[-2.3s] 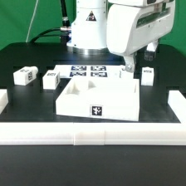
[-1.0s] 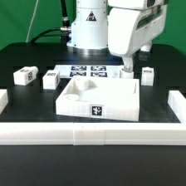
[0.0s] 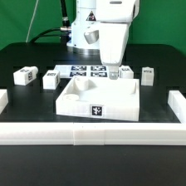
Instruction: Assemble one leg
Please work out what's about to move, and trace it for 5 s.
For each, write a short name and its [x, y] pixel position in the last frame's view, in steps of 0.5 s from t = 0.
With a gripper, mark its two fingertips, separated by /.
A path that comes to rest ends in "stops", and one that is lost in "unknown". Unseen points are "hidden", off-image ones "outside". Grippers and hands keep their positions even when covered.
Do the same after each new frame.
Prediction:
white square tabletop: [100, 98] [100, 98] [100, 98] [99, 98] [101, 99] [110, 102] [121, 104] [133, 106] [138, 108] [139, 109] [139, 109]
gripper: [113, 77]/[116, 67] [111, 88]/[113, 77] [111, 87]/[112, 81] [112, 84]/[112, 83] [112, 84]/[112, 83] [118, 87]/[118, 86] [119, 87]/[119, 86] [132, 91]/[131, 90] [138, 94]/[138, 93] [139, 95]/[138, 93] [140, 100]/[136, 88]

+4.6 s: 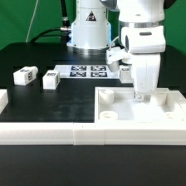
gripper: [139, 96]/[137, 92] [140, 101]/[136, 88] [140, 93]/[138, 81] [141, 72]/[141, 62] [135, 72]/[146, 64] [136, 69]/[159, 65] [137, 68]/[163, 66] [137, 65]/[163, 63] [139, 63]/[164, 62] [140, 67]/[164, 66] [139, 71]/[163, 69]

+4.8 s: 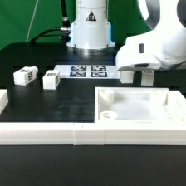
white table leg: [148, 76] [148, 76] [148, 76] [149, 76] [150, 68] [152, 55] [151, 58] [137, 55] [139, 56] [153, 60] [162, 67]
gripper: [139, 69]/[163, 67] [138, 72]/[162, 70] [141, 72]/[158, 71] [144, 72]/[155, 71] [145, 57]/[156, 56] [147, 52]/[159, 51] [145, 55]/[156, 54] [128, 52]/[140, 50] [129, 54]/[141, 52] [155, 60]/[169, 58] [149, 69]/[163, 67]

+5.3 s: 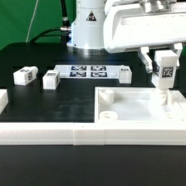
white table leg: [164, 73] [176, 85] [179, 90] [178, 91] [174, 94] [173, 95] stops
gripper: [156, 71]/[170, 70] [167, 84]/[183, 81] [170, 87]/[184, 85] [167, 89]/[182, 87] [163, 94]/[178, 92] [163, 96]/[178, 94] [155, 98]/outside [153, 98]/outside [159, 81]/outside [155, 89]/outside [155, 90]/outside

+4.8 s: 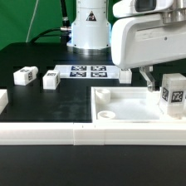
white square tabletop: [136, 108] [136, 108] [138, 108] [139, 108] stops
gripper: [157, 91]/outside [159, 91]/outside [165, 89]/[181, 85] [165, 88]/[182, 88] [173, 86]/outside [171, 85]/outside [160, 88]/outside [161, 90]/outside [164, 91]/outside [170, 88]/[184, 84] [166, 87]/[184, 87]

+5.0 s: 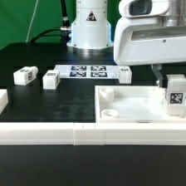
gripper: [166, 87]/[184, 87] [167, 86]/[181, 90] [169, 86]/[179, 91] [164, 84]/outside [159, 86]/outside [159, 91]/outside [167, 91]/outside [169, 89]/outside [170, 88]/outside [174, 88]/[183, 93] [169, 86]/outside

